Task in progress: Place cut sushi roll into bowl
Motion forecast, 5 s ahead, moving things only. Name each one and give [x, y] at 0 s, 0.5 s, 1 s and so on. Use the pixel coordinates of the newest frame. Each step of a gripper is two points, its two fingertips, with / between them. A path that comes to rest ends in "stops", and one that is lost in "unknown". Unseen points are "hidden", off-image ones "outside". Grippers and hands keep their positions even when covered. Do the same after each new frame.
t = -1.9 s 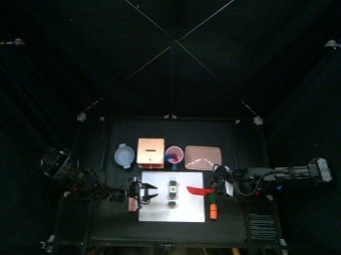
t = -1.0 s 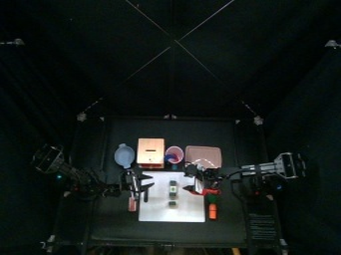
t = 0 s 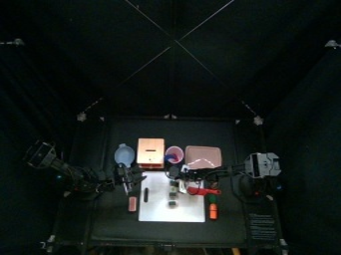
sushi piece with red center: [174, 184] [161, 177] hidden hidden [127, 157] [126, 159] stops
robot's left gripper: [143, 170]/[145, 180] [142, 171]/[145, 181] [139, 179]/[138, 191] [139, 186]/[137, 198] [138, 186]/[136, 197] [138, 185]/[136, 197] [138, 183]/[136, 194] stops
robot's right gripper: [171, 187]/[172, 178] [163, 183]/[164, 175] [141, 168]/[142, 160] [124, 159]/[126, 151] [123, 158]/[126, 149] [126, 158]/[129, 147] [138, 170]/[141, 159] [157, 183]/[158, 171] [168, 194]/[169, 183] [170, 192]/[171, 181] [170, 191]/[172, 180]

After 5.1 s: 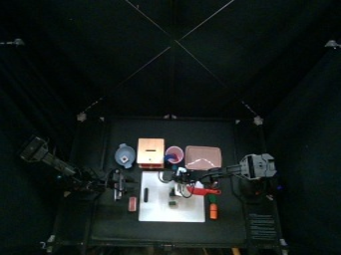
sushi piece with green center: [173, 190] [173, 190] [170, 189] [152, 177] [131, 160] [129, 157] stops
robot's right gripper: [170, 192]/[172, 180] [171, 196]/[172, 184] [170, 195]/[171, 185] [148, 180]/[149, 171] [126, 161]/[129, 152] [123, 161]/[126, 149] [143, 172]/[145, 160] [160, 192]/[161, 180] [167, 202]/[168, 190] stops

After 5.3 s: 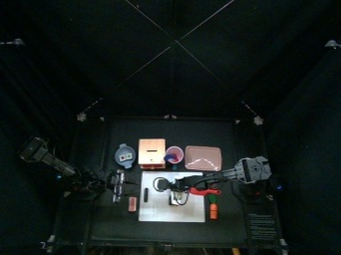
dark green sushi piece: [173, 198] [172, 197] [144, 170] [137, 166] [130, 162] [128, 161] stops
dark green sushi piece: [172, 204] [172, 204] [172, 204] [172, 204] [172, 204] [172, 204] [172, 204] [172, 204] [172, 204] [167, 199] [147, 178]
robot's right gripper: [169, 202]/[170, 190] [168, 200]/[169, 191] [137, 172]/[139, 164] [123, 161]/[125, 152] [124, 160]/[128, 150] [139, 175]/[142, 163] [156, 199]/[157, 187] [168, 211]/[168, 199] [167, 210]/[168, 198] [165, 204]/[165, 196] [142, 177]/[143, 170]

